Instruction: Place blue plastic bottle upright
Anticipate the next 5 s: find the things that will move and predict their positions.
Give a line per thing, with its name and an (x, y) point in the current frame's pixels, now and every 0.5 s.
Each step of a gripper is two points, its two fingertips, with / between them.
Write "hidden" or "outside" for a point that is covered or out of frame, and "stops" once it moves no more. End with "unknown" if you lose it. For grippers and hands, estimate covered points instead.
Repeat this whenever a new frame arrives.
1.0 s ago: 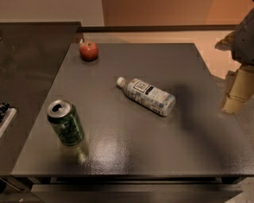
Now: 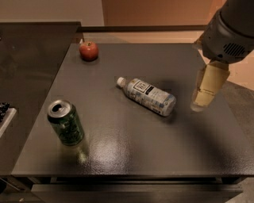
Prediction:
clear plastic bottle with blue label: (148, 96) (148, 96) (148, 96) (148, 96) (148, 96) (148, 96) (148, 96) (148, 94) (149, 92) (149, 81) (148, 70)
robot gripper: (196, 109)/(194, 46) (175, 108)/(182, 51) (155, 107)/(170, 55) (140, 106)/(164, 62) (130, 106)/(162, 68) (126, 107)/(156, 74) (126, 107)/(150, 80) (130, 103)/(147, 81) (135, 98)/(144, 82) (136, 88)/(144, 71) (137, 76)/(144, 58)

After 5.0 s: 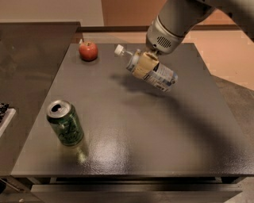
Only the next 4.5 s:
clear plastic bottle with blue label: (148, 70) (147, 62) (146, 56) (149, 55) (152, 55) (156, 58) (158, 60) (158, 63) (158, 65) (159, 68)
robot gripper: (137, 76)/(144, 58) (137, 67)/(142, 47) (137, 61)/(143, 42) (140, 60)/(145, 43) (144, 60)/(148, 44) (148, 62)/(152, 47) (150, 64)/(155, 49) (151, 67)/(156, 51) (150, 69)/(155, 54) (153, 82)/(161, 50)

